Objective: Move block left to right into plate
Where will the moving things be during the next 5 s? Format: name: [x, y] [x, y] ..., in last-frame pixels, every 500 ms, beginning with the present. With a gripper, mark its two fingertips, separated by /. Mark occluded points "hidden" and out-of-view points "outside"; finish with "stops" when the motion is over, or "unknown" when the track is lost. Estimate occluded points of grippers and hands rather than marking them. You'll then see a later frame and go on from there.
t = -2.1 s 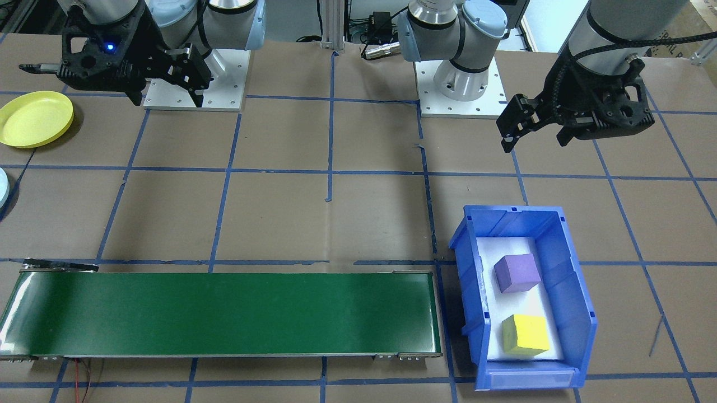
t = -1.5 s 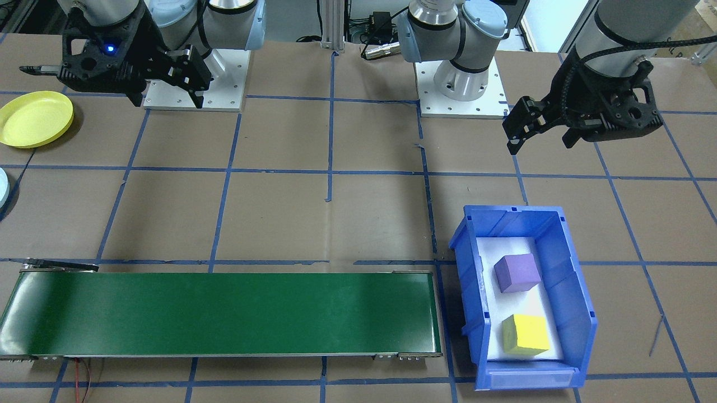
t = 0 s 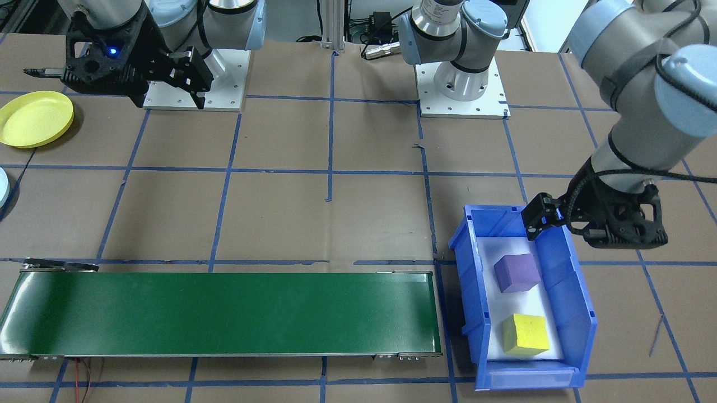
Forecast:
purple block: [516, 272] [516, 272] [516, 272] [516, 272] [515, 273] [495, 285] [475, 297] [454, 307] [430, 314] [405, 320] [386, 321]
robot's left gripper: [583, 234]/[531, 234] [570, 260]/[522, 260] [553, 268]/[508, 268] [527, 268]/[500, 269] [520, 270]/[505, 271] [558, 266]/[540, 267] [505, 274]/[488, 274] [457, 299]/[425, 299] [452, 300]/[407, 303] [490, 297]/[439, 299] [572, 306]/[520, 313]
robot's right gripper: [199, 104]/[143, 103] [199, 104]/[143, 103] [200, 105]/[144, 104] [201, 110]/[145, 109] [200, 110]/[144, 109] [199, 109]/[143, 108] [200, 110]/[144, 109] [199, 110]/[143, 109] [199, 110]/[143, 109] [199, 111]/[143, 110] [164, 150]/[110, 148]

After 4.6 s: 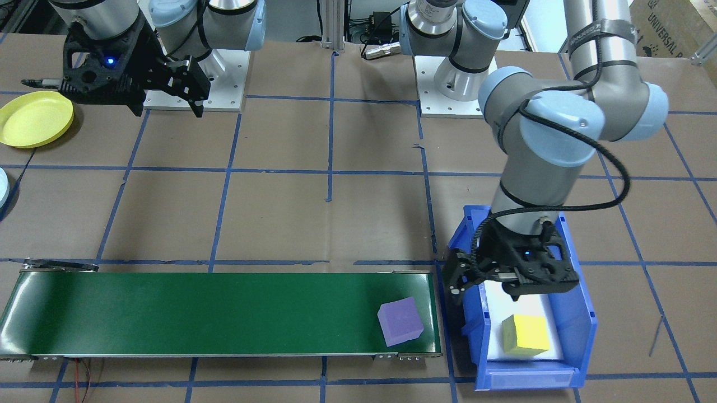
purple block: [400, 321] [382, 321] [364, 320] [346, 320] [328, 321] [311, 321] [292, 321] [274, 321] [254, 321] [235, 321] [217, 321]
yellow block: [525, 335] [525, 335] [525, 335] [525, 335] [533, 329] [542, 322] [516, 313] [441, 302] [408, 301] [388, 304] [370, 305]
robot's left gripper: [509, 298]/[456, 301] [579, 309]/[528, 316] [567, 326]/[520, 330] [556, 337]/[512, 339] [538, 342]/[514, 343] [561, 334]/[535, 335] [531, 314]/[502, 314] [452, 302]/[425, 300] [435, 303]/[386, 299] [471, 275]/[416, 274] [536, 184]/[481, 189]
robot's right gripper: [197, 113]/[141, 113] [152, 166]/[100, 164] [124, 242]/[74, 243] [120, 290]/[76, 295] [134, 303]/[93, 309] [149, 304]/[112, 311] [150, 312]/[114, 321] stops

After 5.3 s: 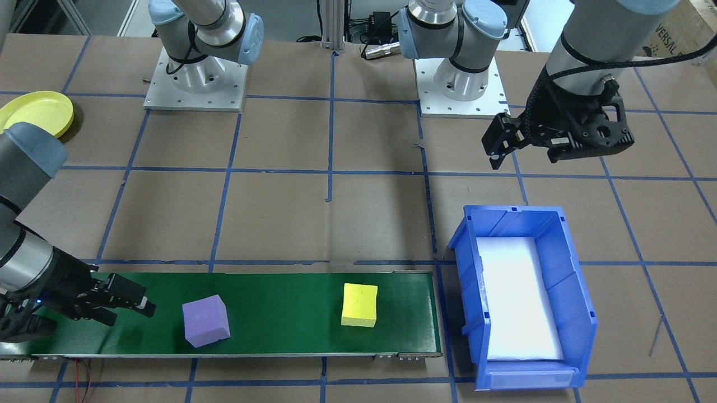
purple block: [206, 321] [186, 321] [166, 321] [148, 321] [114, 323] [72, 325] [47, 326] hidden hidden hidden hidden
yellow block: [360, 305] [340, 305] [321, 305] [303, 305] [285, 306] [268, 306] [250, 306] [231, 306] [213, 306] [195, 306] [177, 306]
robot's left gripper: [550, 160]/[496, 166] [554, 148]/[500, 155] [554, 148]/[501, 155] [555, 150]/[501, 156] [556, 155]/[502, 162] [552, 163]/[499, 169] [551, 167]/[498, 173] [552, 171]/[499, 177] [553, 173]/[500, 179] stops
robot's right gripper: [153, 312]/[117, 320] [154, 311]/[118, 319] [155, 311]/[120, 319] [156, 310]/[120, 318] [158, 310]/[127, 317] [112, 327]/[108, 327] outside outside outside outside outside

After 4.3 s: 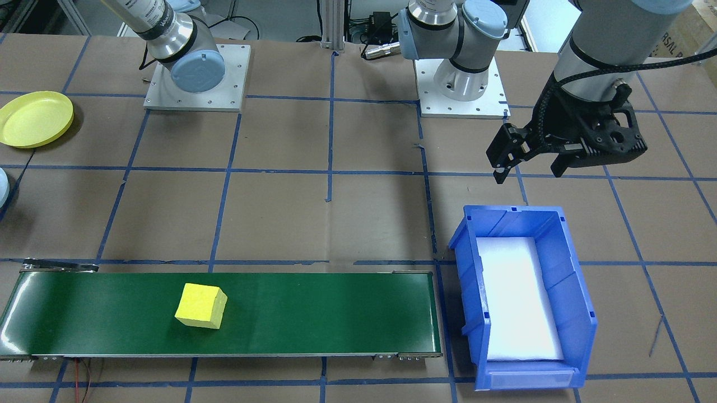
yellow block: [202, 306] [184, 306] [165, 306] [147, 306] [129, 306] [111, 306] [80, 290] [43, 267] [7, 244] [10, 193] [18, 140]
robot's right gripper: outside outside outside [24, 274]/outside [84, 302]/[46, 308] [100, 312]/[64, 316] [113, 314]/[80, 318] [98, 321]/[86, 322] [13, 270]/outside outside [13, 139]/[4, 139]

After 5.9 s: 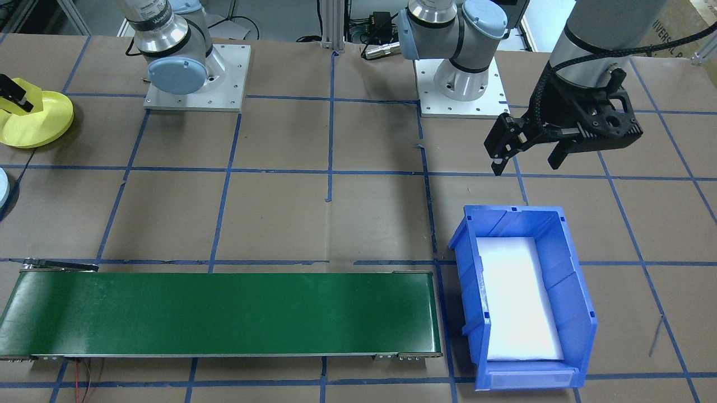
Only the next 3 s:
yellow block: [21, 96] [35, 102] [44, 106] stops
robot's right gripper: [33, 109]/[7, 110] [27, 108]/[3, 110] [21, 111]/outside [82, 109]/[27, 101] [171, 112]/[114, 111] [188, 112]/[133, 114] [191, 109]/[136, 111]

